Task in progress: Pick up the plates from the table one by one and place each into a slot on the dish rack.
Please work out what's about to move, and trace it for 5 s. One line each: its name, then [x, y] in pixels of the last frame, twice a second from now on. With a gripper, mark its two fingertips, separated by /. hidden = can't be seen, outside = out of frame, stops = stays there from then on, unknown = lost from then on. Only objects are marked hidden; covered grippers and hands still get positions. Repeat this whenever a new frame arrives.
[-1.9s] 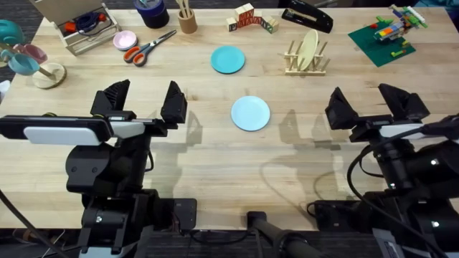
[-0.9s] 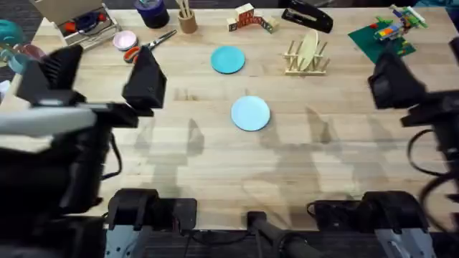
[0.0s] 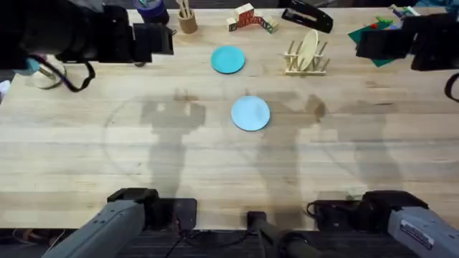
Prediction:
robot's left gripper: [111, 46]/[158, 45] [117, 50]/[162, 49] [164, 24]/[164, 24] outside [206, 18]/[206, 18] [217, 36]/[217, 36] [218, 41]/[218, 41] [218, 46]/[218, 46] [221, 57]/[222, 57] stops
robot's right gripper: [364, 44]/[413, 43] [364, 45]/[412, 43] [364, 45]/[412, 43] [364, 45]/[412, 43] [364, 45]/[412, 43] [364, 44]/[412, 43] [364, 44]/[412, 43] [364, 44]/[412, 43] [364, 45]/[412, 43] [354, 39]/[398, 40] [288, 19]/[323, 17]

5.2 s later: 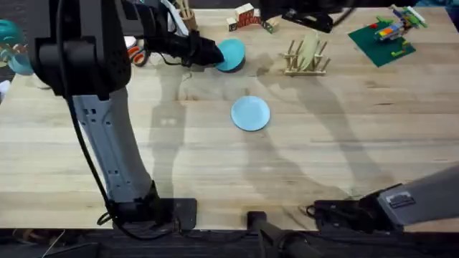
teal plate: [229, 55] [229, 55] [229, 55] [229, 55] [229, 54] [228, 53] [243, 45] [268, 33] [296, 26] [329, 31] [341, 20]
robot's left gripper: [222, 57]/[222, 57] [222, 57]/[222, 57] [222, 57]/[222, 57] [222, 57]/[222, 57] [222, 57]/[222, 57] [221, 56]/[221, 56] [220, 60]/[221, 60] [211, 45]/[211, 45] [215, 49]/[215, 49] [200, 54]/[221, 59] [188, 50]/[231, 59]
robot's right gripper: [266, 17]/[299, 14] [241, 34]/[268, 35] [232, 35]/[257, 41] [226, 42]/[247, 50] [225, 47]/[238, 53] [233, 47]/[233, 48] [236, 46]/[236, 46] [261, 18]/[261, 18] [311, 15]/[311, 15] [339, 23]/[339, 23] [353, 4]/[353, 4]

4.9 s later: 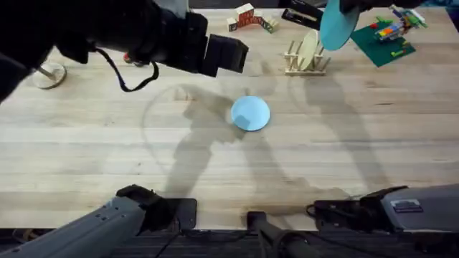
teal plate: [339, 21] [346, 16] [327, 26] [312, 34] [304, 41] [302, 45] [300, 49] stops
robot's left gripper: [188, 50]/[231, 59] [188, 50]/[231, 59] [188, 50]/[231, 59] [188, 50]/[231, 59] [188, 50]/[231, 59] [188, 50]/[231, 59] [188, 50]/[231, 59] [188, 51]/[231, 59] [187, 60]/[229, 68] [191, 65]/[233, 73] [209, 79]/[214, 80]
robot's right gripper: [350, 8]/[350, 8] [358, 2]/[358, 2] [334, 15]/[334, 15] [320, 23]/[320, 23] [309, 32]/[309, 32] [306, 38]/[306, 38] [306, 37]/[314, 36] outside [416, 7]/outside [354, 87]/[402, 91] [331, 99]/[373, 102]

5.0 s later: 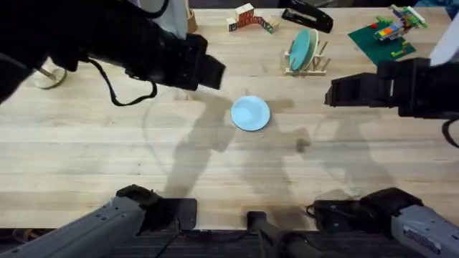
robot's left gripper: [209, 79]/[214, 80] [225, 89]/[225, 89] [236, 103]/[236, 103] [238, 105]/[238, 105] [240, 111]/[240, 111] [241, 110]/[241, 110] [241, 113]/[241, 113] stops
robot's right gripper: [331, 99]/[373, 102] [329, 99]/[371, 103] [329, 99]/[371, 103] [329, 99]/[371, 103] [329, 99]/[371, 103] [329, 99]/[371, 103] [329, 100]/[371, 103] [329, 100]/[371, 103] [321, 97]/[360, 101] [291, 102]/[323, 105] [271, 100]/[298, 104]

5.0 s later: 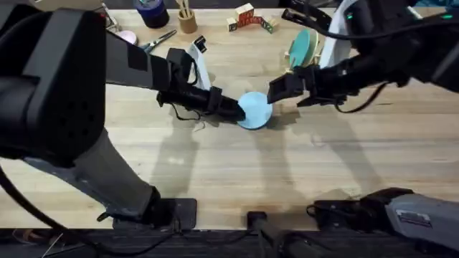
light blue plate: [254, 110] [254, 110] [254, 110] [251, 109] [263, 103] [293, 97] [329, 76] [361, 71] [370, 63] [376, 33] [370, 7]
robot's left gripper: [244, 114]/[244, 114] [244, 114]/[244, 114] [244, 114]/[244, 114] [243, 114]/[243, 114] [245, 114]/[245, 114] [244, 114]/[244, 114] [229, 101]/[229, 101] [205, 63]/[205, 63] [177, 49]/[217, 56] stops
robot's right gripper: [271, 100]/[298, 104] [259, 103]/[283, 106] [253, 108]/[264, 109] [258, 108]/[258, 108] [267, 108]/[267, 108] [303, 99]/[303, 99] [343, 78]/[343, 78] [375, 73]/[375, 73] [382, 68]/[382, 68] [395, 30]/[395, 30] [382, 2]/[382, 2]

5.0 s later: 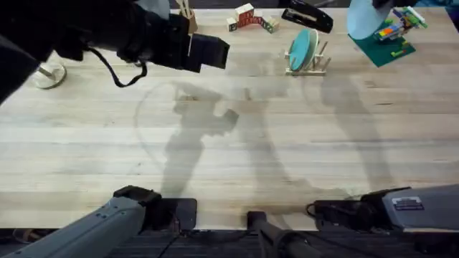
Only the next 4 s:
light blue plate: [371, 6] [357, 11] [347, 14] [345, 15] [333, 27] [325, 37] [321, 44] [317, 49] [317, 49]
robot's right gripper: [384, 3]/[384, 3] [360, 11]/[360, 11] [359, 10]/[359, 10] [361, 10]/[361, 10] [343, 23]/[343, 23] [331, 33]/[331, 33] [326, 37]/[330, 37] [327, 38]/[332, 38] [340, 5]/[389, 3]

